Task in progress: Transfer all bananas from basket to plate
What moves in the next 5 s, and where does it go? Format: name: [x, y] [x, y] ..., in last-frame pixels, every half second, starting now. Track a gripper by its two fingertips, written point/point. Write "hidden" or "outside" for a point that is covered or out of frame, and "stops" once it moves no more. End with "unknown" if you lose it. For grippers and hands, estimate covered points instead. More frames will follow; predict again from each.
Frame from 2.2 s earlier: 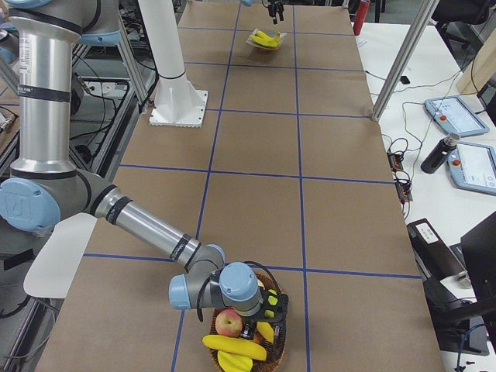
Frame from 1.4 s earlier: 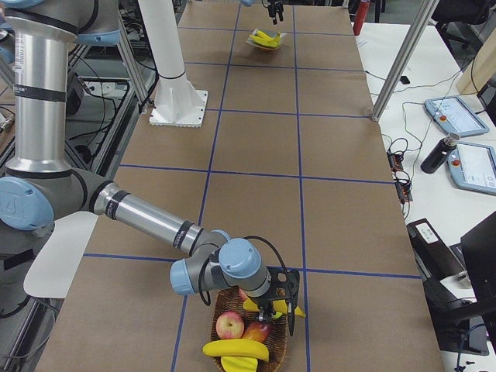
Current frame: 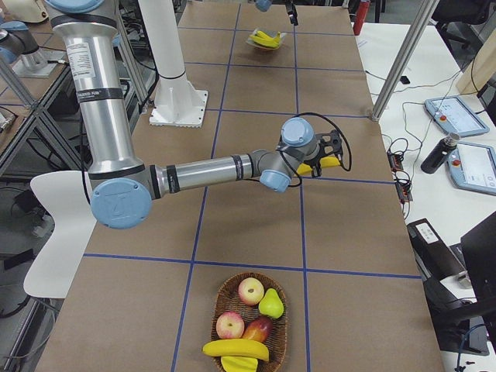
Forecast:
small yellow banana: [319, 164] [311, 127] [302, 90] [295, 61] [291, 56] [287, 51] [289, 48] [289, 41] [285, 29] [281, 17] [283, 16]
robot's left gripper: [295, 29]/[292, 26] [292, 41]/[289, 34] [287, 46]/[282, 39] [278, 52]/[272, 44] [268, 57]/[262, 47] [267, 57]/[261, 49] [266, 57]/[262, 53] [265, 56]/[262, 52] [270, 43]/[267, 41] [271, 32]/[268, 32] [274, 25]/[271, 27]
robot's right gripper: [317, 160]/[319, 170] [317, 104]/[317, 114] [300, 70]/[299, 78] [291, 56]/[289, 65] [287, 49]/[285, 58] [284, 47]/[282, 56] [286, 38]/[284, 51] [296, 45]/[293, 66] [310, 87]/[308, 106] [309, 127]/[311, 145] [303, 151]/[309, 170]

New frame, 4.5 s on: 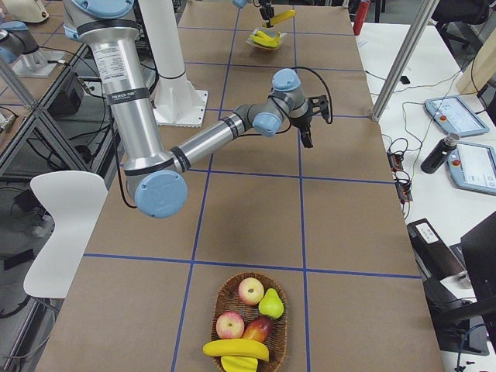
small yellow banana: [281, 17] [283, 16] [283, 16] [278, 19] [275, 23] [272, 28] [269, 34] stops
robot's right gripper: [309, 128]/[311, 146] [303, 152]/[309, 170] [302, 154]/[308, 172] [302, 154]/[308, 173] [302, 154]/[308, 173] [302, 154]/[308, 173] [300, 162]/[306, 182] [282, 208]/[290, 232] [267, 278]/[275, 306] [252, 317]/[258, 348] [243, 335]/[245, 368]

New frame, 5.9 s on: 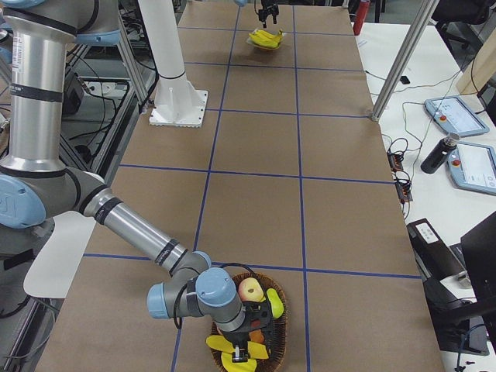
long yellow banana: [237, 346] [246, 347] [259, 322] [280, 252] [300, 182] [311, 121] [303, 85] [297, 73] [291, 61] [287, 52] [288, 52]
robot's left gripper: [274, 29]/[264, 32] [274, 29]/[264, 33] [274, 29]/[264, 33] [276, 28]/[268, 31] [285, 29]/[280, 29] [287, 36]/[284, 32] [281, 41]/[278, 33] [278, 43]/[274, 35] [276, 45]/[272, 37] [269, 49]/[264, 41] [267, 51]/[265, 47]
robot's right gripper: [248, 341]/[248, 357] [256, 337]/[257, 352] [274, 334]/[277, 350] [315, 273]/[320, 288] [324, 181]/[326, 193] [318, 113]/[317, 122] [304, 79]/[302, 87] [292, 61]/[290, 69] [287, 51]/[285, 59] stops

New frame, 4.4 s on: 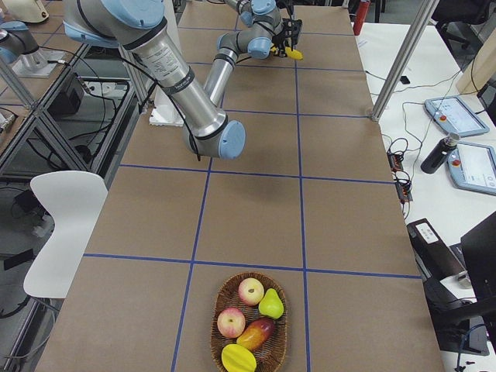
long yellow banana: [287, 52] [287, 52] hidden hidden hidden hidden [279, 25] [277, 24] [275, 24] [275, 27] [274, 29]
robot's left gripper: [270, 48]/[266, 40] [268, 51]/[264, 45] [268, 50]/[266, 47] [269, 50]/[267, 47] [267, 50]/[264, 48] [265, 40]/[261, 40] [269, 25]/[264, 26] [268, 22]/[264, 25] [267, 26]/[263, 28] [268, 28]/[261, 32] [270, 27]/[260, 32]
robot's right gripper: [288, 48]/[285, 57] [288, 47]/[285, 56] [288, 48]/[286, 57] [296, 46]/[292, 65] [308, 82]/[305, 101] [312, 110]/[312, 127] [313, 125]/[315, 141] [313, 130]/[317, 146] stops

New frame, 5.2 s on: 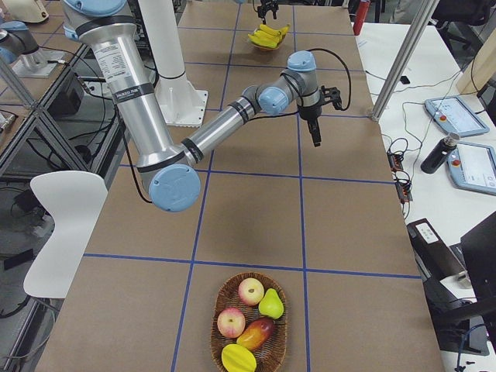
robot's left gripper: [274, 24]/[264, 29] [285, 10]/[279, 16] outside/[279, 2] outside outside outside outside/[271, 5] outside/[268, 6] stops
robot's right gripper: [313, 130]/[317, 146] [311, 148]/[318, 166] [297, 177]/[305, 199] [282, 201]/[287, 224] [274, 211]/[280, 235] [268, 219]/[273, 244] [265, 225]/[269, 250] [263, 227]/[267, 252] [261, 229]/[264, 254] [259, 230]/[262, 256] [254, 236]/[256, 262]

